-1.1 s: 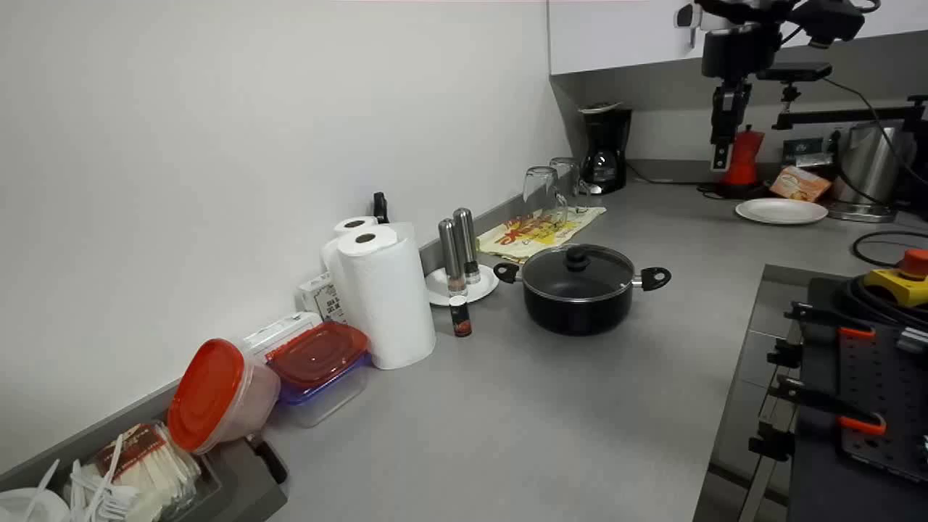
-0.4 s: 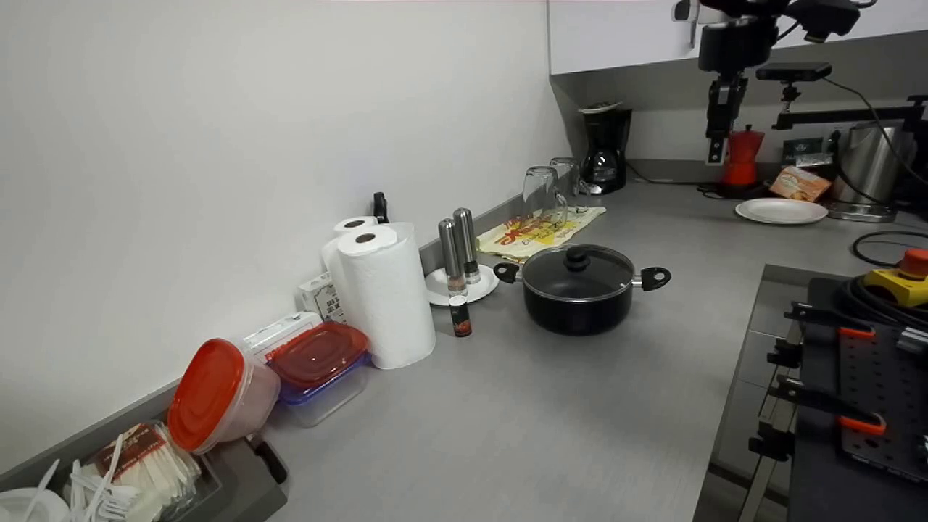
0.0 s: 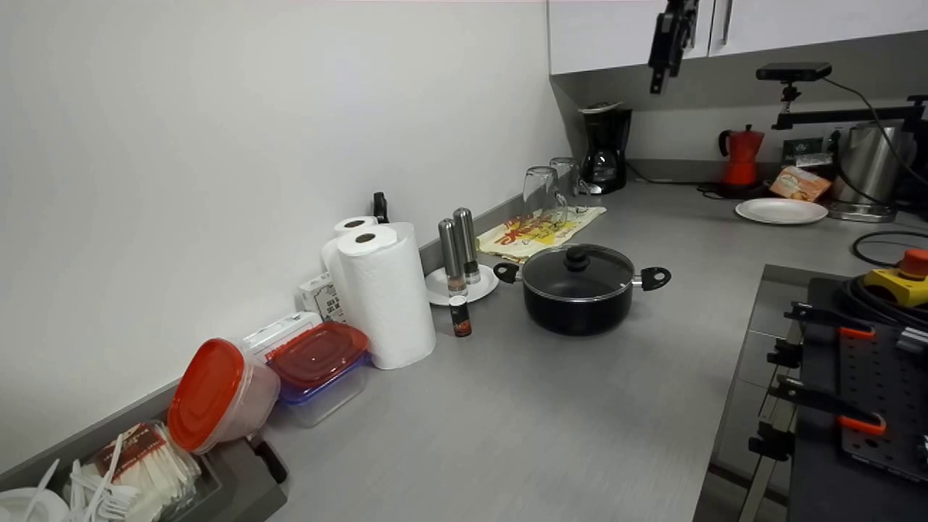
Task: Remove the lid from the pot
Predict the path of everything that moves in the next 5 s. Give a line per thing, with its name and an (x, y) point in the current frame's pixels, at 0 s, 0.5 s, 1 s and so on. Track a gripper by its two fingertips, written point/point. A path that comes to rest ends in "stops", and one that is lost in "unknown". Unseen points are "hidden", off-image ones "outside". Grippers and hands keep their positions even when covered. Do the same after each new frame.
gripper: (668, 75)/(654, 95) (599, 65)/(582, 84) (589, 145)/(572, 164) (607, 202)/(588, 219) (592, 211)/(572, 228) (595, 222)/(575, 242) (594, 233)/(572, 254) (592, 225)/(568, 245) (582, 224)/(558, 244) (586, 236)/(562, 256) (590, 241)/(568, 262)

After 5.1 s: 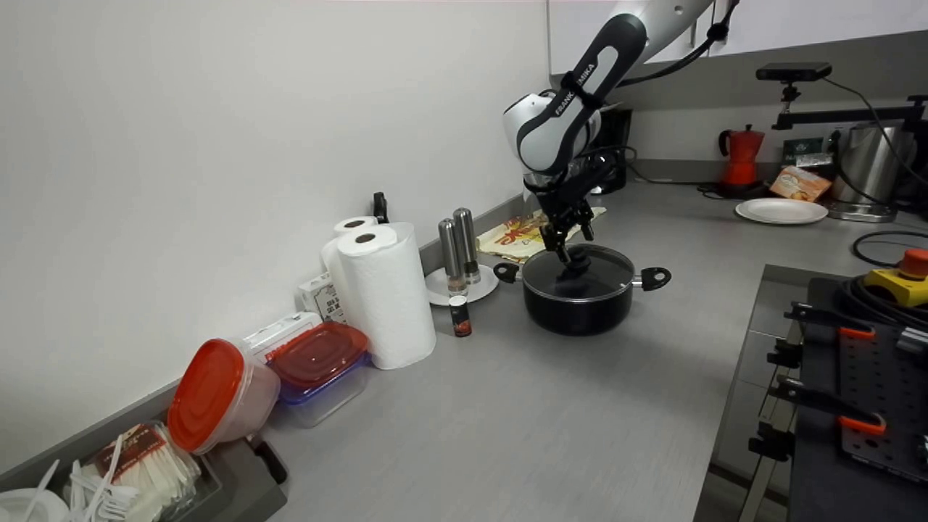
glass pot lid: (577, 271) (579, 270) (581, 267) (569, 256) (530, 236) (475, 267) (473, 343) (499, 433) (500, 475) (491, 469) (483, 465)
gripper: (590, 241)/(569, 262) (586, 249)/(573, 263) (587, 249)/(576, 261) (575, 236)/(564, 247) (534, 207)/(524, 221) (474, 232)/(469, 251) (466, 305)/(466, 327) (491, 405)/(498, 433) (486, 439)/(496, 469) (473, 427)/(483, 454) (473, 434)/(482, 461)

